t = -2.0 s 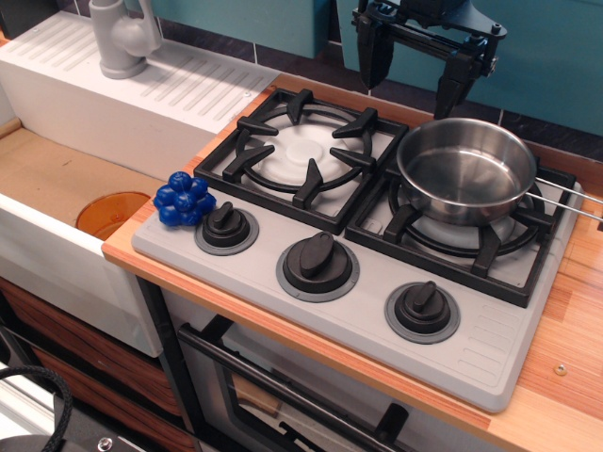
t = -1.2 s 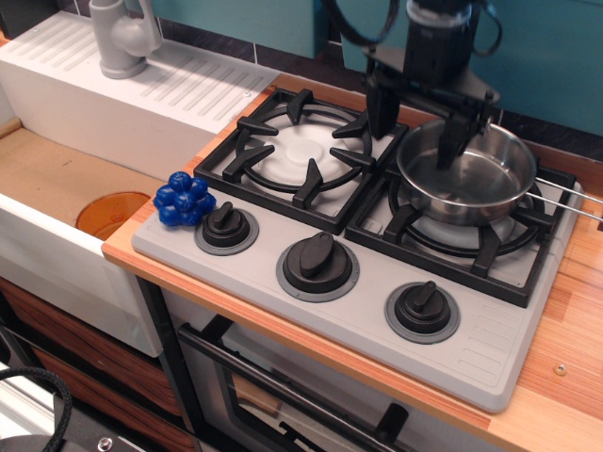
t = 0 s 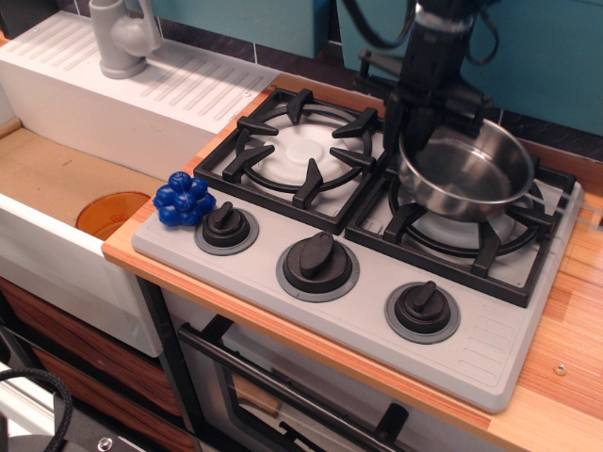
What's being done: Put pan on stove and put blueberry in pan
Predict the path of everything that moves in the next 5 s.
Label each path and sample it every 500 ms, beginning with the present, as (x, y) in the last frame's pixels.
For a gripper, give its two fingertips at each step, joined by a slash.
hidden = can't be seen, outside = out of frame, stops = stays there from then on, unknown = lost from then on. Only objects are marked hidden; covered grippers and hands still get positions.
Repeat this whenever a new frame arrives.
steel pan with wire handle: (468, 169) (459, 130) (449, 91) (368, 56) (322, 65) (297, 91) (289, 118) (285, 123) stops
black robot gripper: (390, 153)/(410, 158) (382, 107)/(402, 113) (373, 62)/(394, 69) (297, 33)/(315, 42) (258, 43)/(271, 52) (234, 70)/(249, 81) (231, 90)/(253, 106) (220, 66)/(267, 91) (255, 24)/(305, 56) (219, 12)/(268, 41) (182, 0)/(231, 26)

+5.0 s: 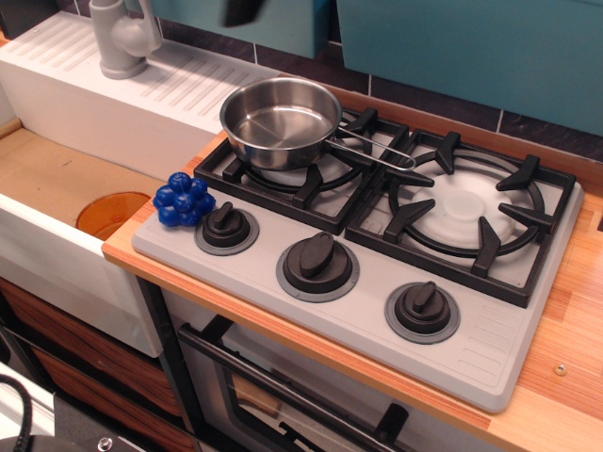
blue toy blueberry cluster: (184, 200) (184, 200) (184, 200) (184, 200) (184, 200) (181, 199) (178, 197) (173, 187) (165, 169) (147, 125) (156, 71)
black robot gripper: (182, 0)/(231, 26) (117, 41)/(168, 84) (102, 98)/(155, 141) (122, 120)/(173, 161) (127, 149)/(176, 186) (119, 175)/(170, 211) (132, 183)/(180, 217) (134, 176)/(176, 205) (140, 161)/(171, 181) (122, 116)/(156, 137) (131, 58)/(169, 85)

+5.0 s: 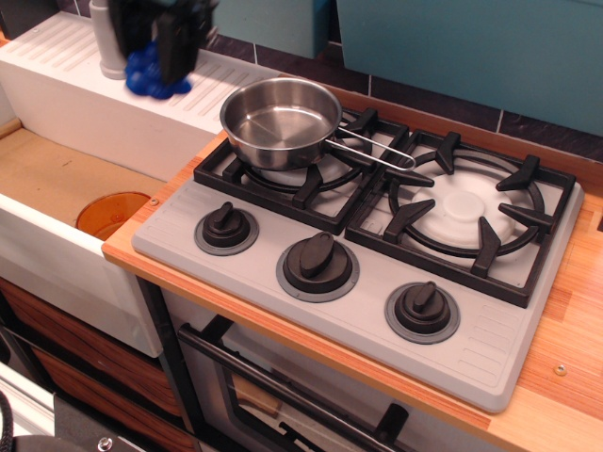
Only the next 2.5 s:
blue toy blueberry cluster: (156, 71) (214, 50) (264, 51) (269, 99) (294, 127) (294, 126)
black robot gripper: (131, 58)/(169, 85) (188, 36)/(228, 61) (238, 40)/(278, 63) (238, 51)/(292, 79) (232, 59)/(289, 89) (236, 51)/(298, 81)

